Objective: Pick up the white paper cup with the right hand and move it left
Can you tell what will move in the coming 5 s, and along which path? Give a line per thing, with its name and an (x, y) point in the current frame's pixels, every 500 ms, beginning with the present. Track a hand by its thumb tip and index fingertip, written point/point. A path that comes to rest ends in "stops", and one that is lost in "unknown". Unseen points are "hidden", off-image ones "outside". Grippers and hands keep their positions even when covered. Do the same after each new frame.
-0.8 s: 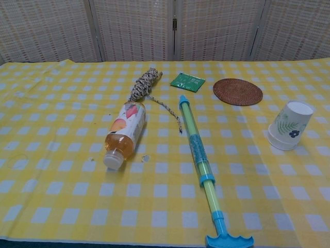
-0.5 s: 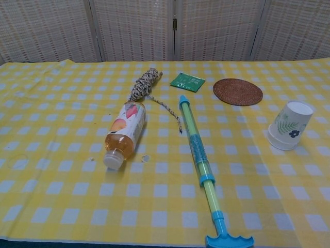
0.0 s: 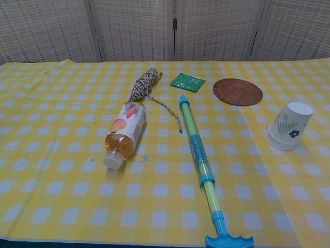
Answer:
white paper cup with fern and blue flower print: (291, 123) (291, 123) (291, 123) (291, 123) (291, 122) (293, 117) (300, 88) (270, 95) (254, 121) (253, 125) (254, 125)
right robot hand: outside (329, 101)/(321, 68) (318, 111)/(301, 85) (308, 119)/(285, 99) (306, 119)/(286, 102) (308, 113)/(289, 98) (320, 84)/(298, 67) (288, 89)/(268, 73) (268, 116)/(251, 102) (266, 120)/(249, 106) (268, 120)/(249, 103)

